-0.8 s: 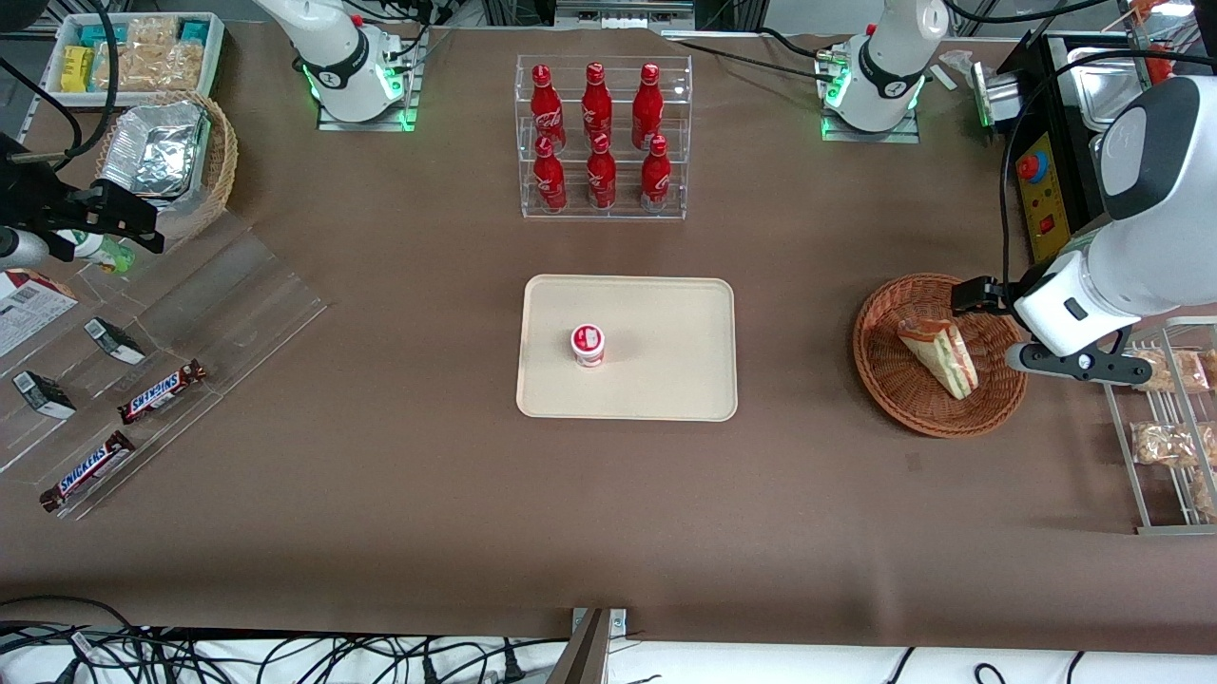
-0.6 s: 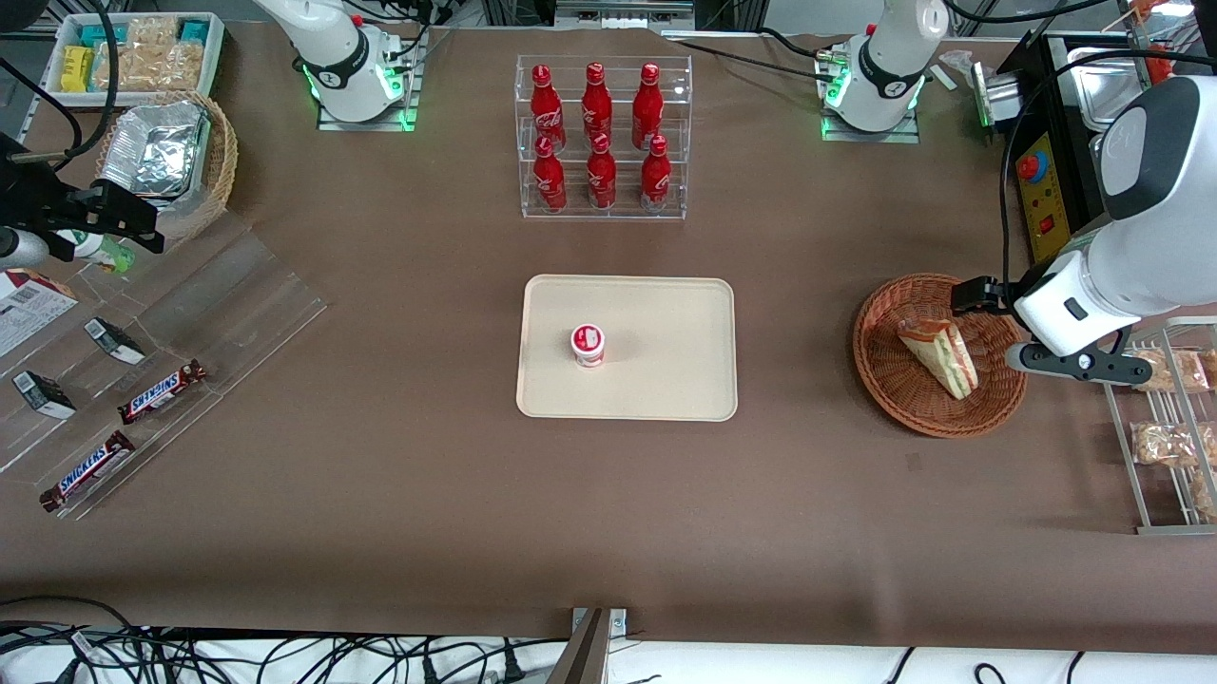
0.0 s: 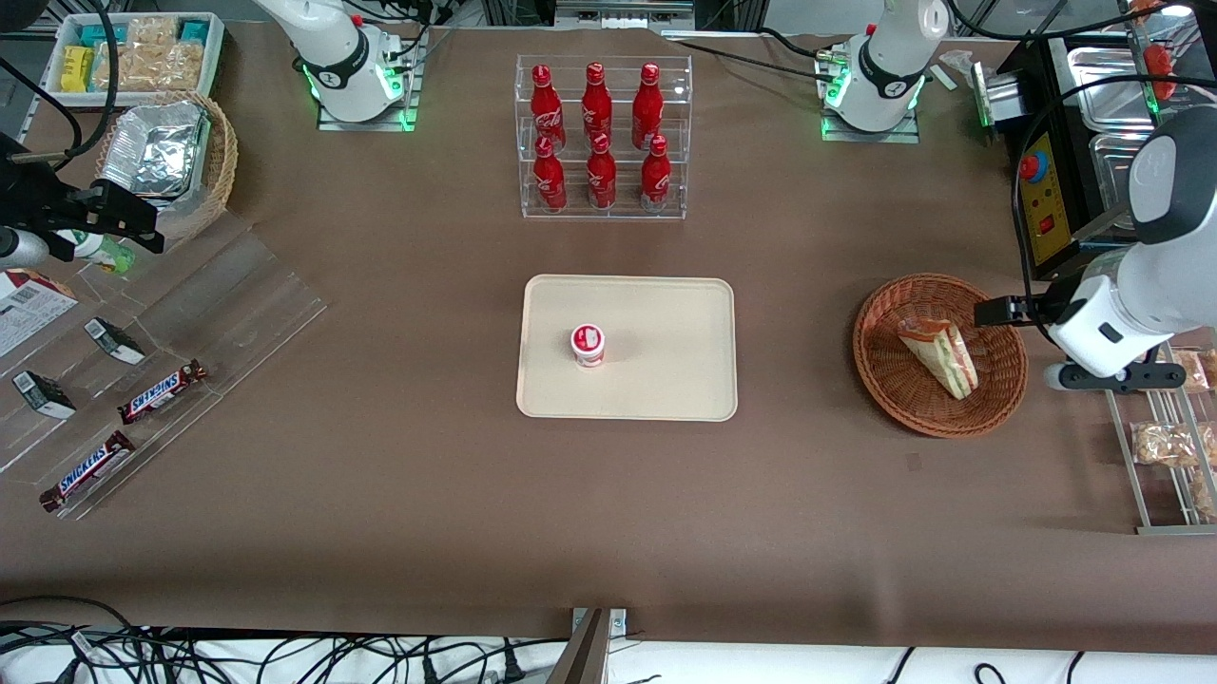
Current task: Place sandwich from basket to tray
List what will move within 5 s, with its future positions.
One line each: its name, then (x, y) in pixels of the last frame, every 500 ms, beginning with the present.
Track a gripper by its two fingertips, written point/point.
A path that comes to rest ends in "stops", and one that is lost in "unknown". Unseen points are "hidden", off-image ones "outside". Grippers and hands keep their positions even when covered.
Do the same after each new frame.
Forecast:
wrapped triangular sandwich: (939, 355) (939, 355) (939, 355) (939, 355) (939, 355) (941, 352) (913, 342) (823, 335) (740, 341) (695, 349) (684, 352)
gripper: (979, 320)/(1046, 318) (950, 358)/(1002, 329) (922, 355)/(969, 329) (920, 348)/(966, 322) (925, 344)/(952, 327) (936, 334)/(949, 326) (924, 308)/(940, 302) (825, 288)/(841, 286) (711, 302)/(725, 301) (686, 320)/(699, 319) (676, 324)/(689, 323)

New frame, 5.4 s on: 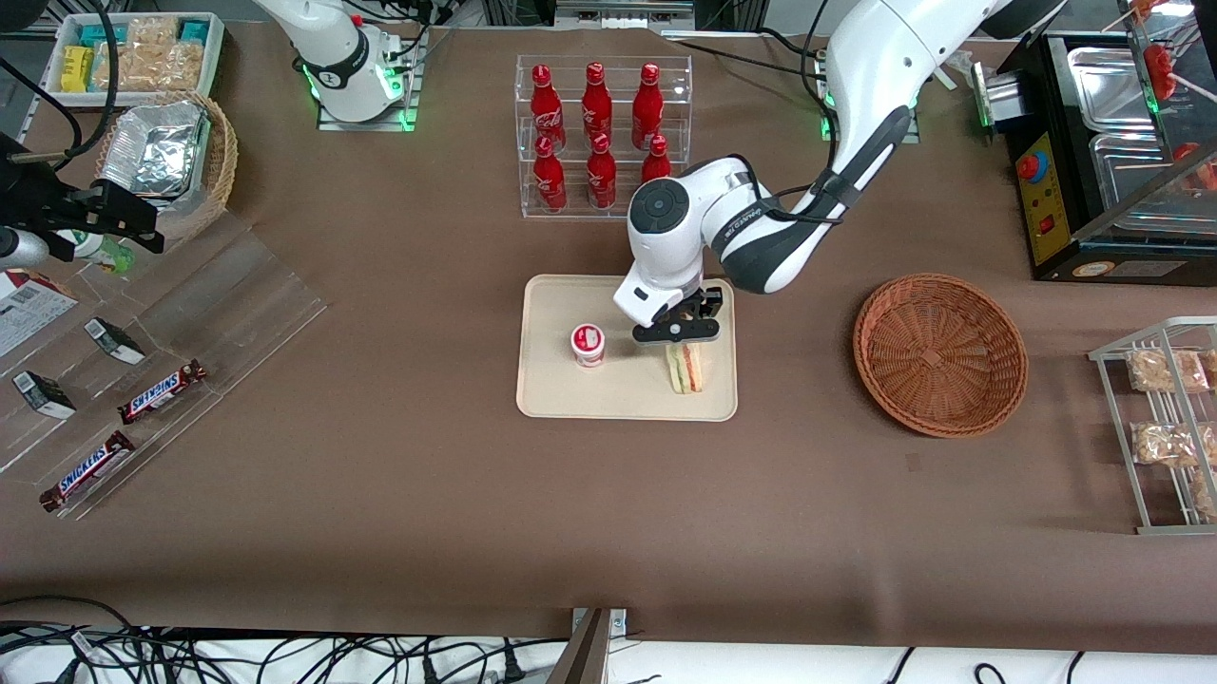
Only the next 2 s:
gripper: (666, 325)/(696, 323) (666, 334)/(721, 324) (765, 335)/(830, 327) (891, 342)/(961, 341) (978, 334)/(1049, 342)

